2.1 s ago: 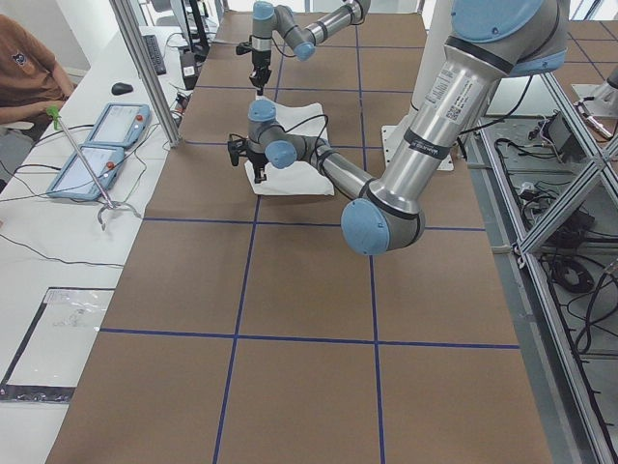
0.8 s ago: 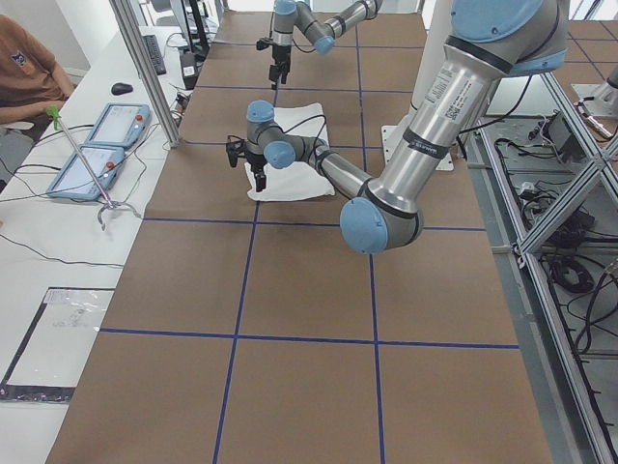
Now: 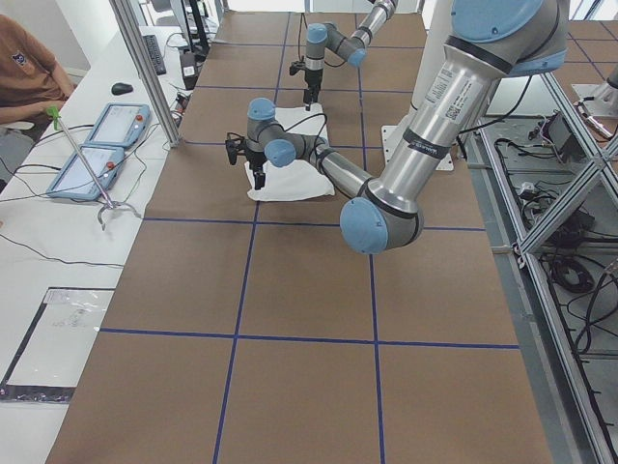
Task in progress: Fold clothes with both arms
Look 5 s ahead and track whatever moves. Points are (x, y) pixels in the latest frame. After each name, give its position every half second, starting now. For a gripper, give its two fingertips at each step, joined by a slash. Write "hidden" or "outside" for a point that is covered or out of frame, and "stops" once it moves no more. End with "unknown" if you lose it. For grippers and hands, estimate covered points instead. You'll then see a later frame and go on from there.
white cloth: (292, 153) (292, 153) (292, 153) (299, 144) (307, 132) (319, 122) (338, 116) (345, 114) stops
robot's left gripper: (258, 189)/(253, 170) (257, 189)/(253, 170) (257, 189)/(252, 170) (256, 187)/(252, 169) (256, 185)/(251, 166) (254, 185)/(249, 166) (254, 185)/(249, 167) (255, 182)/(251, 163) (289, 167)/(285, 148) (332, 149)/(324, 131) (346, 158)/(337, 142)
robot's right gripper: (309, 111)/(316, 103) (316, 113)/(322, 105) (321, 111)/(322, 109) (316, 104)/(316, 104) (326, 89)/(327, 88) (367, 84)/(367, 84) (400, 90)/(400, 89) (393, 97)/(394, 90) (347, 82)/(351, 77) (321, 65)/(327, 62) (318, 63)/(324, 60)

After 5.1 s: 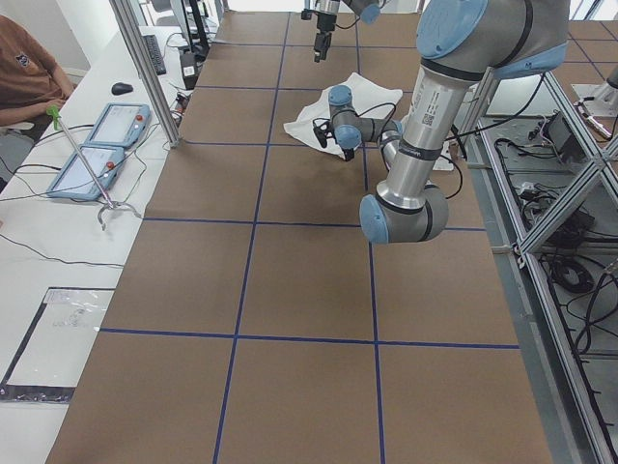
white cloth: (345, 114) (345, 114) (345, 114) (345, 114) (343, 115) (333, 120) (323, 125) (310, 131) (296, 138) (286, 141) (277, 143)
robot's left gripper: (347, 160)/(338, 144) (352, 160)/(343, 144) (352, 158)/(345, 145) (350, 159)/(343, 146) (347, 157)/(343, 150) (338, 151)/(337, 151) (306, 154)/(306, 154) (273, 157)/(273, 157) (235, 159)/(235, 158) (217, 152)/(217, 151) (212, 158)/(212, 145)

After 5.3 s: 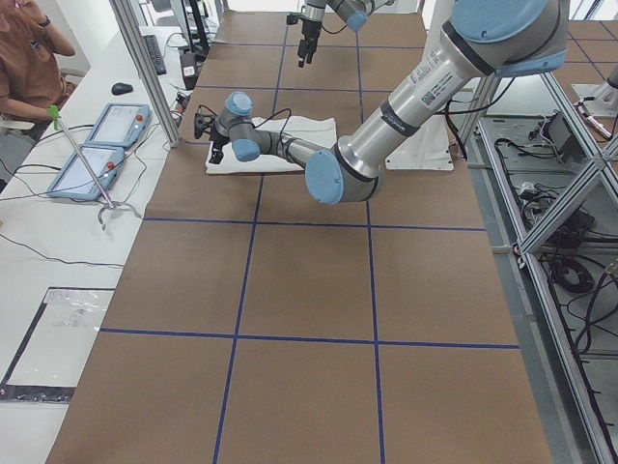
robot's left gripper: (212, 162)/(212, 141) (233, 174)/(234, 152) (258, 174)/(260, 152) (267, 177)/(270, 154) stops
robot's right gripper: (302, 67)/(309, 64) (296, 81)/(301, 72) (300, 105)/(301, 93) (312, 123)/(309, 109) (324, 131)/(319, 116) (327, 132)/(322, 116) (329, 130)/(323, 114) (326, 126)/(320, 111) (323, 108)/(316, 92) (311, 98)/(306, 83) (293, 112)/(288, 97)

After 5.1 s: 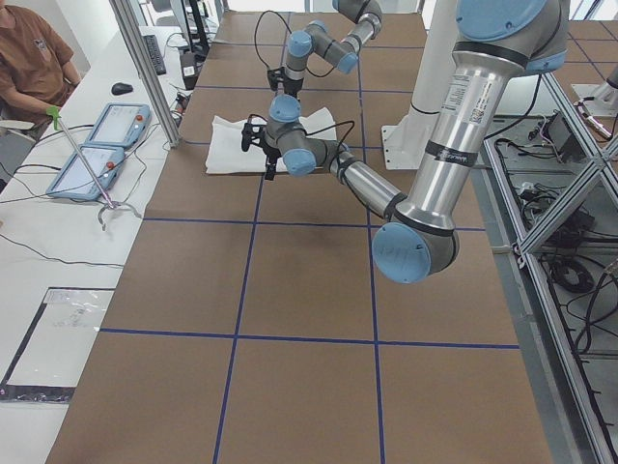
robot's left gripper: (267, 178)/(270, 155) (267, 178)/(270, 155) (267, 177)/(270, 155) (267, 177)/(270, 155) (267, 175)/(270, 153) (266, 172)/(269, 150) (267, 172)/(270, 150) (298, 170)/(296, 148) (334, 167)/(326, 148) (338, 169)/(330, 151) (338, 170)/(330, 153)
robot's right gripper: (292, 117)/(287, 102) (295, 130)/(289, 115) (299, 131)/(293, 116) (297, 128)/(292, 113) (297, 114)/(292, 100) (295, 102)/(291, 88) (291, 101)/(287, 88) (301, 94)/(298, 83) (306, 89)/(304, 79) stops

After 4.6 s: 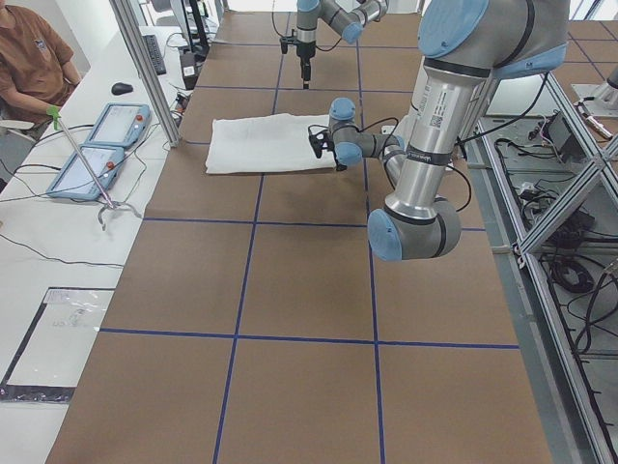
robot's left gripper: (338, 170)/(330, 152) (338, 170)/(330, 154) (336, 165)/(331, 154) (332, 164)/(328, 154) (330, 166)/(325, 157) (330, 167)/(326, 157) (330, 166)/(327, 158) (330, 162)/(328, 158) stops
robot's right gripper: (307, 89)/(305, 79) (307, 89)/(305, 79) (306, 89)/(305, 79) (306, 88)/(304, 78) (306, 88)/(304, 78) (306, 89)/(304, 79) (306, 89)/(305, 79) (306, 88)/(304, 78) (308, 93)/(311, 84) (314, 107)/(322, 97) (315, 121)/(327, 111)

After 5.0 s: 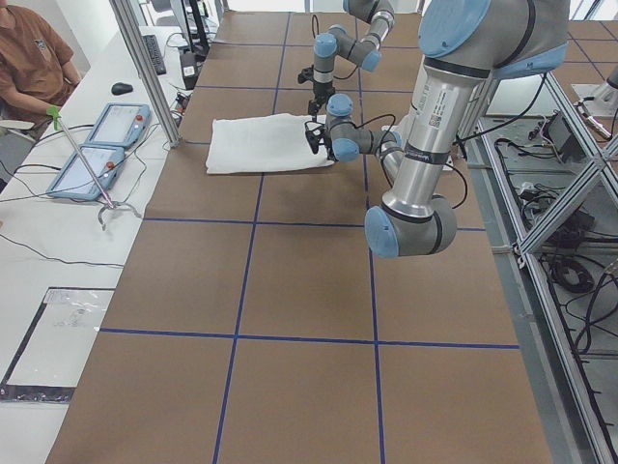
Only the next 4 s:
white cloth: (272, 144) (272, 144) (272, 143) (273, 143) (274, 143) (275, 142) (284, 142) (296, 143) (308, 143)
robot's left gripper: (330, 159)/(330, 158) (330, 158)/(330, 158) (330, 156)/(330, 155) (330, 154)/(330, 154) (331, 153)/(330, 153) (331, 153)/(330, 153) (331, 153)/(331, 152) (335, 145)/(335, 145) (364, 137)/(364, 137)
robot's right gripper: (315, 120)/(327, 111) (322, 126)/(334, 115) (327, 127)/(339, 116) (328, 128)/(339, 117) (330, 128)/(338, 120) (333, 127)/(335, 124) (332, 123)/(333, 123) (334, 114)/(335, 113) (357, 104)/(358, 103)

